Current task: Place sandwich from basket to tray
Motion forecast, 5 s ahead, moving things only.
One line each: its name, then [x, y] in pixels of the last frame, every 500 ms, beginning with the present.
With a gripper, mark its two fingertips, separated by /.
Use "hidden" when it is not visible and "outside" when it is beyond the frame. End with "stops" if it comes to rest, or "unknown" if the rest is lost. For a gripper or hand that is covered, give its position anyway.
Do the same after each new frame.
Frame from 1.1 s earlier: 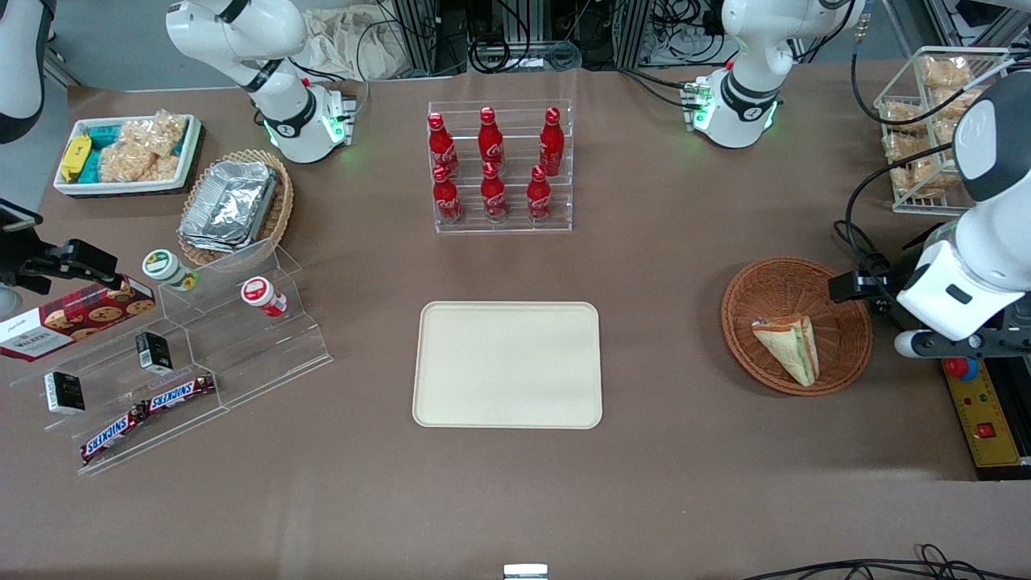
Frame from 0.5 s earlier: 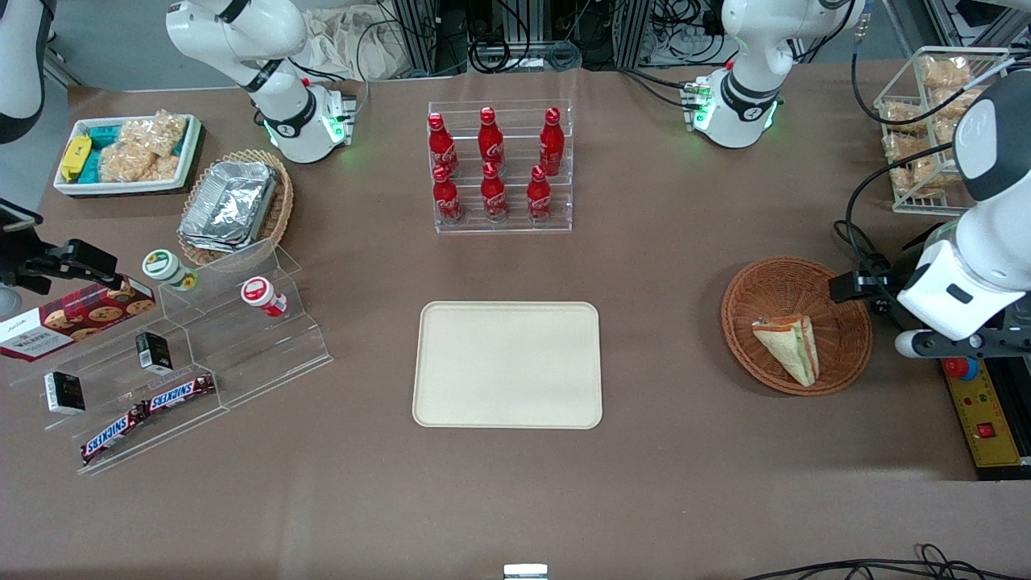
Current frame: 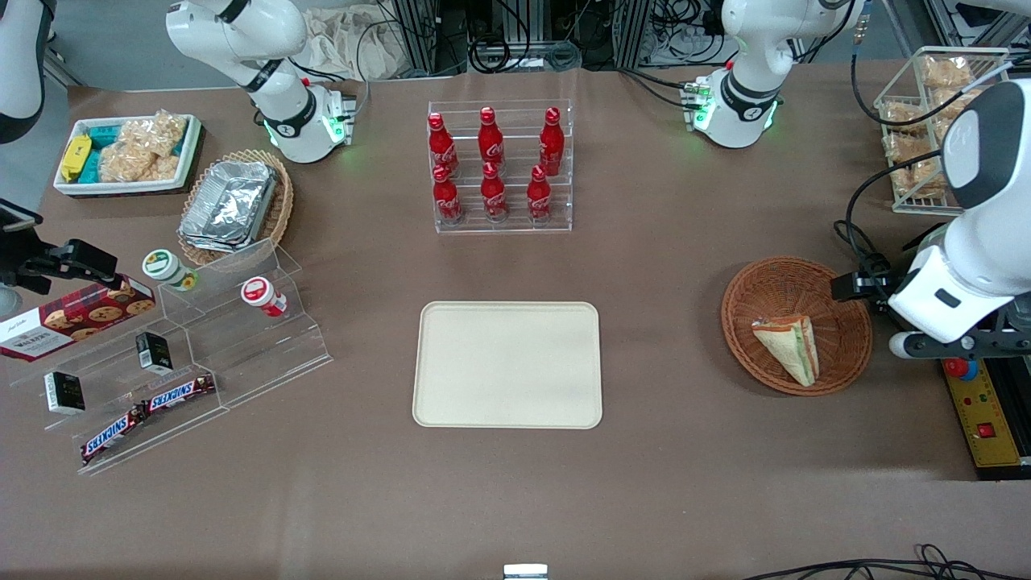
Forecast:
triangular sandwich: [789, 346] [789, 346] [789, 346] [789, 346] [789, 346] [800, 331] [848, 317] hidden hidden hidden hidden
gripper: [840, 307]/[907, 304] [829, 314]/[889, 310] [812, 324]/[864, 316] [787, 355]/[827, 335] [784, 358]/[810, 343] [798, 341]/[810, 334] [850, 323]/[858, 319] [696, 343]/[705, 342] [581, 359]/[589, 360] [567, 355]/[582, 358] [568, 357]/[615, 362]

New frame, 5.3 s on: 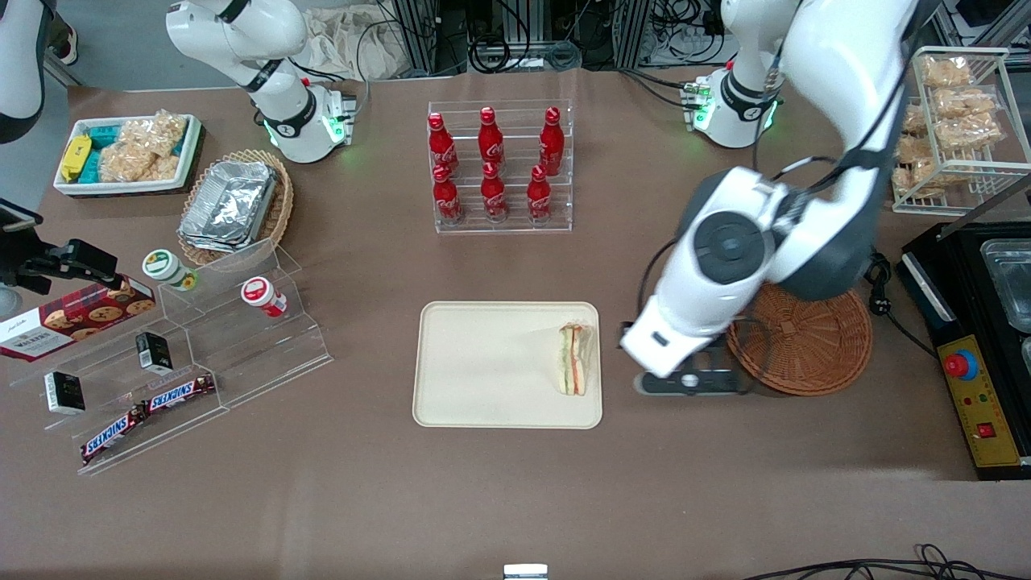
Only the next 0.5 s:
gripper: [633, 359]/[689, 357] [777, 319]/[844, 321]

